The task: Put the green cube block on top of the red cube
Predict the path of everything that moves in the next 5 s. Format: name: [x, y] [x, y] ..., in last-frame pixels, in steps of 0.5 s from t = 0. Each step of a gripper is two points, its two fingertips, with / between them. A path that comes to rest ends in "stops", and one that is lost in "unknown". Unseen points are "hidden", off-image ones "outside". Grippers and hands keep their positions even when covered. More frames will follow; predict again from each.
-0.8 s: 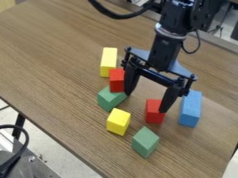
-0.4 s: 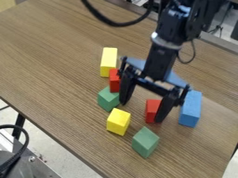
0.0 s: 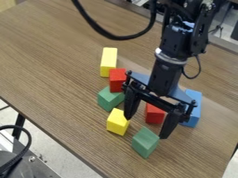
green cube: [145, 142] [145, 142] [147, 143] [148, 140] [145, 109] [140, 79] [130, 66] [121, 62] [115, 61] [118, 67] [121, 69]
black robot gripper: [128, 119]/[163, 138] [131, 127]/[164, 146] [135, 135]/[164, 152] [138, 134]/[161, 147] [133, 104]/[158, 116] [126, 75]/[154, 85] [117, 62]/[143, 69] [109, 59]/[134, 64] [103, 58]/[127, 62] [106, 64]/[130, 68] [110, 66]/[133, 70]

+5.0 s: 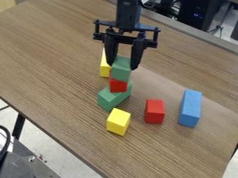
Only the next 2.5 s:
green cube: [121, 69] [118, 63] [115, 61] [115, 65] [116, 66] [117, 67]
black robot gripper: [110, 66]/[133, 70] [107, 60]/[129, 63] [104, 58]/[126, 61] [103, 62]/[126, 65] [104, 65]/[131, 68] [102, 60]/[137, 65]

